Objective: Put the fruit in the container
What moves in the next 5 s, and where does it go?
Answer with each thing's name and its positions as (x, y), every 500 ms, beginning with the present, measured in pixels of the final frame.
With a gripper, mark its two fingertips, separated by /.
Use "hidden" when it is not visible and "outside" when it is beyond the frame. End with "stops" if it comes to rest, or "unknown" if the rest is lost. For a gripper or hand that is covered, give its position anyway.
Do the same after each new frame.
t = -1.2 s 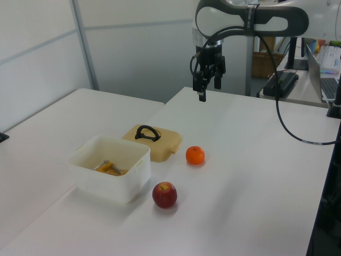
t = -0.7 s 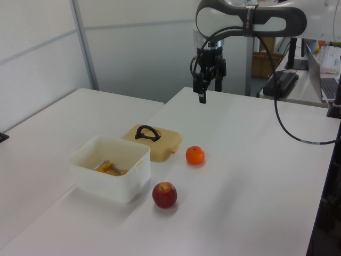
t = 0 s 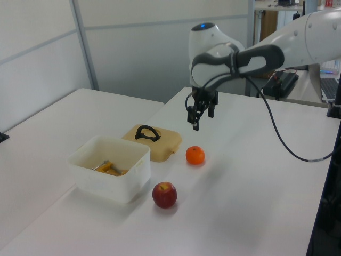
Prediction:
orange: (195, 155) (195, 155) (193, 156) (189, 144) (172, 121) (143, 132) (133, 164) (131, 169) stops
red apple: (165, 195) (165, 195) (165, 195) (165, 195) (165, 195) (165, 195) (165, 195) (165, 195) (165, 195) (165, 195) (157, 182)
gripper: (210, 118)/(196, 130) (203, 144)/(189, 158) (202, 153)/(187, 167) (198, 150)/(186, 161) (185, 113)/(169, 119) (152, 133)/(133, 138) (145, 153)/(121, 160) (156, 143)/(134, 155) (175, 166)/(158, 183) (175, 187)/(161, 206) (167, 184)/(152, 200)

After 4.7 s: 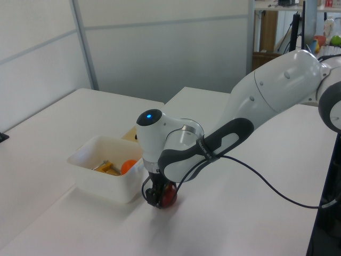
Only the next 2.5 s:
red apple: (165, 195) (153, 175) (143, 141) (130, 147) (92, 172) (90, 170)
gripper: (174, 189)/(159, 207) (162, 172)/(146, 187) (153, 141)/(133, 152) (141, 145)/(118, 152) (144, 139)/(121, 148) (183, 123)/(168, 138)

